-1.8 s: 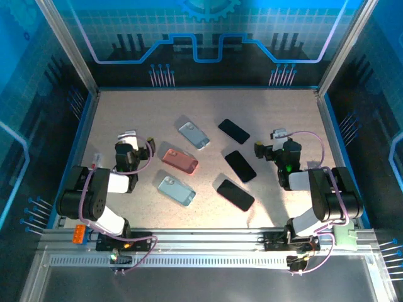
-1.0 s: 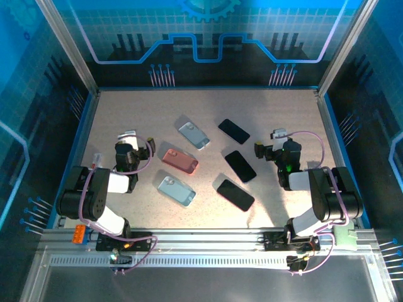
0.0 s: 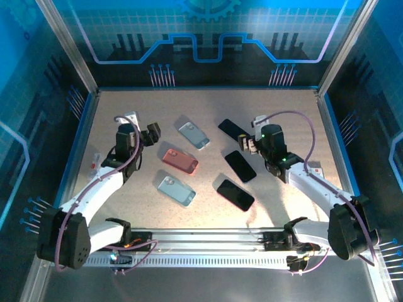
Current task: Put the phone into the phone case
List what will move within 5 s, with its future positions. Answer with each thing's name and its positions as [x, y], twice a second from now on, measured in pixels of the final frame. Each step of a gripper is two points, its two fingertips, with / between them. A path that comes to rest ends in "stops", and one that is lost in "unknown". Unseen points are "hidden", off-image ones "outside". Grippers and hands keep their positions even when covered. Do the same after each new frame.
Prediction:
black phone: [241, 166] [241, 166] [241, 166] [240, 166] [239, 167] [239, 167] [238, 167] [238, 167] [234, 164] [230, 162] [228, 162]
robot's left gripper: [136, 129]/[154, 125] [149, 144]/[165, 138] [153, 148]/[168, 142] [153, 150]/[169, 144] [154, 150]/[169, 144] [156, 151]/[170, 145] [158, 151]/[171, 145] [160, 153]/[173, 148] [175, 153]/[186, 150] [197, 153]/[206, 151] [209, 152]/[217, 150]
robot's right gripper: [244, 136]/[263, 131] [240, 160]/[261, 155] [234, 167]/[254, 163] [232, 170]/[251, 167] [229, 174]/[249, 171] [230, 169]/[248, 165] [231, 171]/[247, 166] [233, 170]/[244, 166] [230, 167]/[241, 162] [225, 165]/[237, 161] [223, 166]/[234, 162]

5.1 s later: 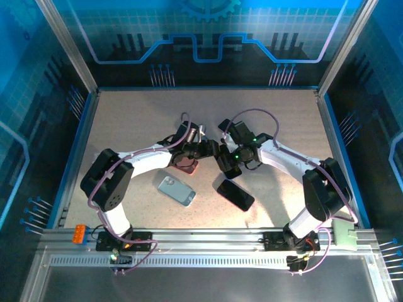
black phone: [227, 162] [226, 161] [224, 161] [222, 155] [223, 139] [224, 130] [227, 128] [229, 128] [228, 134] [230, 138] [231, 142]
robot's left gripper: [210, 152]/[218, 149] [213, 152]/[220, 150] [219, 149]/[219, 149] [216, 149]/[217, 148] [212, 126]/[213, 126] [213, 123]/[214, 122] [217, 122]/[217, 121] [214, 126]/[217, 122] [200, 127]/[206, 120] [177, 120]/[184, 115] [179, 122]/[186, 118]
robot's right gripper: [222, 165]/[233, 161] [220, 164]/[231, 159] [219, 164]/[230, 160] [218, 159]/[232, 156] [231, 150]/[243, 154] [235, 138]/[243, 144] [235, 132]/[239, 137] [237, 131]/[237, 131] [238, 137]/[238, 138] [239, 140]/[240, 141] [240, 142]/[241, 143]

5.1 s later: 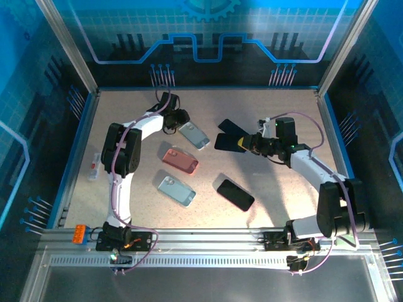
black phone: [231, 143] [230, 144] [225, 142] [220, 141] [215, 140] [210, 140] [209, 140] [208, 140] [205, 138] stops
gray-blue phone case: [194, 135] [195, 135] [198, 138] [201, 140] [203, 142] stops
robot's left gripper: [179, 123]/[186, 119] [179, 127]/[186, 123] [180, 129]/[186, 125] [185, 141]/[192, 137] [184, 138]/[189, 134] [184, 133]/[189, 130] [185, 135]/[189, 132] [187, 137]/[192, 134] stops
robot's right gripper: [240, 143]/[240, 143] [238, 144]/[239, 144] [238, 144]/[239, 144] [231, 140]/[232, 141] [219, 139]/[220, 140] [216, 140]/[216, 141] [216, 140]/[217, 141] [217, 139]/[218, 140] [214, 138]/[214, 139] stops

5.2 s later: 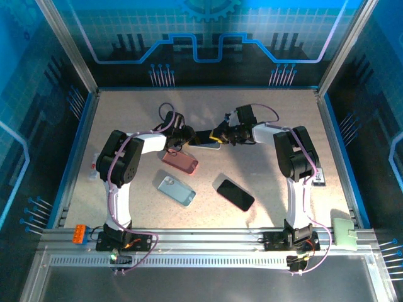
black phone: [204, 138] [207, 141] [209, 143] [210, 145] [212, 146] stops
gray-blue phone case: [205, 141] [207, 143] [208, 145] [210, 146] [211, 147] stops
robot's left gripper: [189, 137]/[193, 134] [190, 138]/[194, 135] [193, 139]/[197, 136] [195, 139]/[199, 136] [196, 138]/[200, 135] [196, 138]/[200, 135] [196, 138]/[200, 135] [196, 138]/[200, 135] [196, 137]/[200, 134] [201, 141]/[205, 139] [201, 141]/[204, 140]
robot's right gripper: [211, 138]/[212, 139] [209, 141]/[215, 145] [209, 141]/[219, 147] [209, 144]/[222, 150] [208, 143]/[225, 150] [209, 144]/[227, 151] [210, 144]/[228, 151] [212, 145]/[230, 152] [215, 142]/[231, 148] [228, 153]/[228, 153] [227, 152]/[228, 152]

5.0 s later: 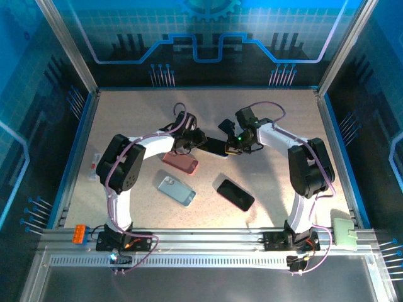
robot's right gripper: [227, 152]/[228, 152] [228, 152]/[228, 152] [229, 154]/[229, 154] [228, 155]/[228, 155] [228, 157]/[228, 157] [228, 157]/[228, 157] [225, 156]/[225, 156] [225, 158]/[225, 158] [225, 159]/[225, 159] [225, 161]/[225, 161] [228, 157]/[228, 157]

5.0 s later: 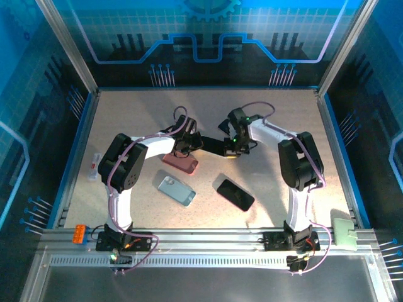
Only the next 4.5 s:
robot's left gripper: [199, 145]/[199, 145] [199, 145]/[199, 145] [199, 145]/[199, 145] [199, 145]/[199, 145] [199, 145]/[199, 145] [199, 145]/[200, 145] [199, 145]/[200, 145] [199, 145]/[199, 145] [198, 144]/[198, 144] [194, 135]/[194, 135]
robot's right gripper: [228, 157]/[228, 157] [228, 138]/[229, 138] [230, 143]/[230, 143] [230, 146]/[231, 146] [230, 149]/[230, 149] [230, 149]/[230, 149] [230, 150]/[230, 150] [228, 151]/[229, 151] [227, 150]/[228, 150] [216, 155]/[217, 155]

